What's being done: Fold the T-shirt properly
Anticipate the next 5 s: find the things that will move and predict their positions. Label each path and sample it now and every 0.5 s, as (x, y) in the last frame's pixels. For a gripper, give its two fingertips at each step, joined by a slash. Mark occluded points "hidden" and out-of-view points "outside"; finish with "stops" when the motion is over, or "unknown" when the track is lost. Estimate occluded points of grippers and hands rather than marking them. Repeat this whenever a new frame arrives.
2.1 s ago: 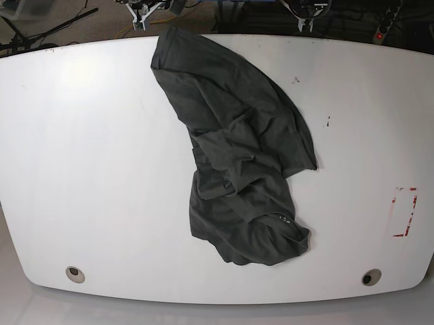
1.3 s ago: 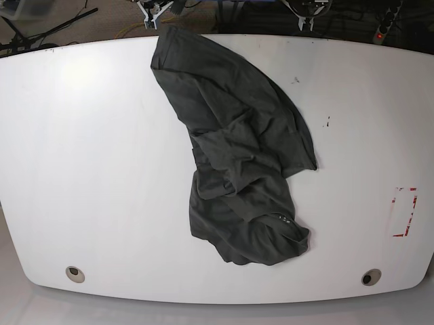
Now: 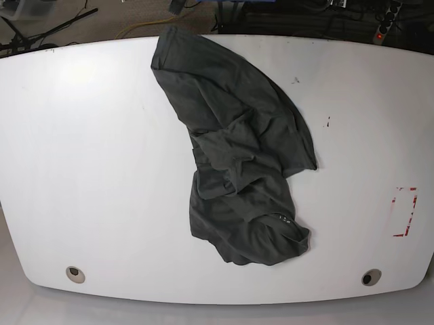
robot's left gripper: (335, 1)/outside (364, 12)/(343, 10) (378, 37)/(356, 35) (379, 82)/(349, 78) (368, 119)/(335, 116) (356, 145)/(322, 142) (343, 151)/(311, 147) (335, 152)/(304, 148) (336, 139)/(305, 135) (335, 140)/(304, 136) (334, 151)/(303, 147)
robot's right gripper: outside outside/(143, 2) (157, 35)/(143, 39) (159, 72)/(142, 76) (173, 94)/(146, 102) (173, 109)/(147, 117) (172, 136)/(145, 145) (189, 170)/(165, 183) (211, 190)/(190, 204) (215, 186)/(202, 193) (201, 194)/(201, 194)

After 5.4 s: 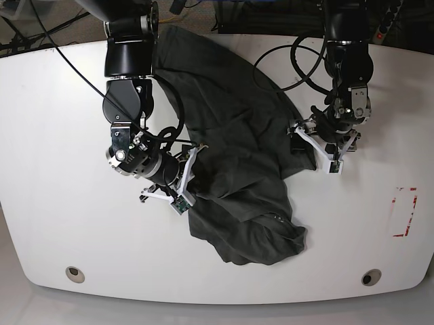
dark grey T-shirt: (239, 148) (234, 143) (228, 139) (237, 164) (247, 235) (235, 247) (226, 203) (232, 165) (238, 144) (241, 133) (240, 132)
robot's left gripper: (326, 156)/(297, 155) (301, 160)/(293, 160) (304, 156)/(303, 155) (339, 212)/(338, 211) (376, 270)/(375, 270) (420, 285)/(419, 285) (415, 211)/(413, 211) (405, 159)/(404, 159) (404, 124)/(403, 123) (404, 112)/(403, 112) (403, 112)/(402, 111)
robot's right gripper: (197, 191)/(196, 191) (189, 188)/(188, 188) (155, 207)/(154, 208) (120, 269)/(119, 269) outside outside (62, 231)/(61, 231) (78, 159)/(77, 159) (87, 110)/(86, 110) (95, 92)/(85, 93) (92, 117)/(61, 119)

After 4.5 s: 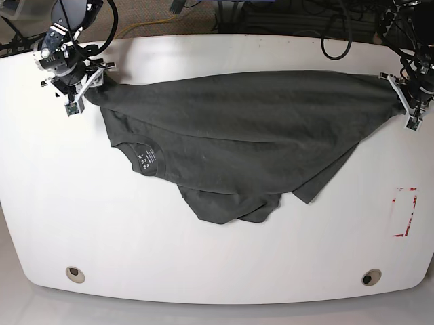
dark grey T-shirt: (241, 133) (240, 132) (239, 132) (239, 132) (239, 132) (238, 132) (236, 132) (232, 133) (230, 133) (225, 139) (226, 179)
robot's left gripper: (404, 112)/(403, 112) (403, 112)/(402, 111) (400, 112)/(399, 111) (400, 112)/(399, 112) (395, 111)/(394, 111) (391, 114)/(390, 114) (391, 115)/(390, 115) (391, 115)/(390, 115) (391, 115)/(390, 115) (391, 117)/(390, 116) (392, 178)/(391, 178)
robot's right gripper: (96, 92)/(83, 94) (92, 120)/(61, 122) (131, 167)/(104, 171) (171, 194)/(147, 197) (196, 199)/(172, 201) (203, 196)/(187, 198) (209, 194)/(200, 195) (196, 195)/(193, 195) (197, 196)/(187, 197) (177, 199)/(175, 199) (137, 246)/(135, 247)

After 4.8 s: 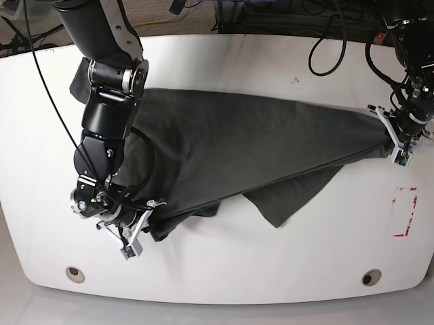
dark grey T-shirt: (222, 147) (231, 216) (252, 274) (258, 272) (244, 218) (237, 172) (241, 155) (243, 143) stops
robot's left gripper: (392, 145)/(390, 145) (401, 228)/(400, 228) outside outside (407, 242)/(405, 241) (393, 145)/(392, 144) (398, 116)/(397, 116) (404, 119)/(403, 118) (402, 150)/(401, 149) (409, 151)/(386, 138) (406, 150)/(382, 135)
robot's right gripper: (156, 221)/(154, 221) (123, 288)/(121, 289) outside outside (90, 233)/(87, 234) (107, 160)/(105, 161) (132, 106)/(130, 107) (156, 89)/(155, 91) (155, 113)/(153, 114) (142, 115)/(126, 121) (155, 65)/(139, 73)

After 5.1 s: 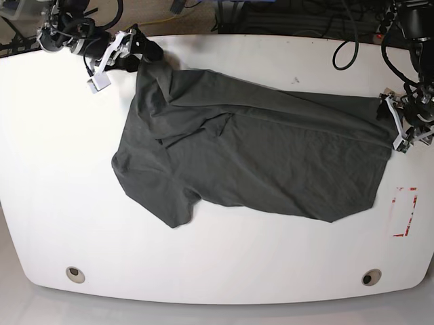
dark grey T-shirt: (244, 146) (244, 147) (243, 146) (243, 145) (242, 143) (242, 143) (242, 143) (236, 144) (248, 129) (252, 123) (252, 123)
robot's left gripper: (405, 141)/(381, 126) (397, 135)/(373, 122) (398, 138)/(374, 126) (397, 134)/(375, 124) (401, 135)/(378, 123) (419, 146)/(395, 136) (403, 134)/(381, 126) (391, 134)/(376, 127) (398, 98)/(387, 91) (417, 98)/(392, 84) (411, 124)/(383, 110)
robot's right gripper: (158, 62)/(142, 70) (167, 61)/(147, 67) (153, 65)/(148, 67) (130, 60)/(122, 68) (120, 73)/(109, 84) (150, 62)/(131, 72) (153, 61)/(142, 67) (118, 71)/(116, 73) (107, 70)/(104, 72) (105, 83)/(87, 98) (144, 120)/(125, 133)

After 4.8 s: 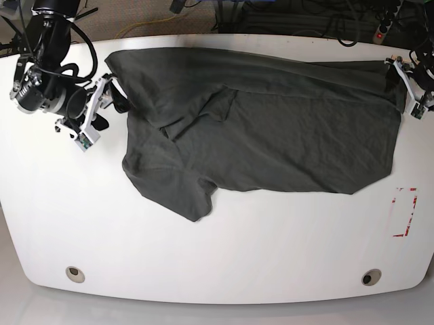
robot's left gripper: (415, 112)/(389, 97) (410, 124)/(382, 110) (402, 118)/(376, 103) (399, 113)/(373, 98) (399, 113)/(373, 98) (399, 113)/(374, 98) (396, 108)/(370, 94) stops
robot's right gripper: (123, 107)/(105, 120) (155, 127)/(136, 139) (164, 134)/(148, 141) (166, 131)/(161, 133) (165, 141)/(162, 142) (175, 136)/(157, 145) (180, 130)/(162, 140) (178, 129)/(166, 136) (181, 129)/(178, 130) (180, 146)/(177, 148) (183, 136)/(163, 147)

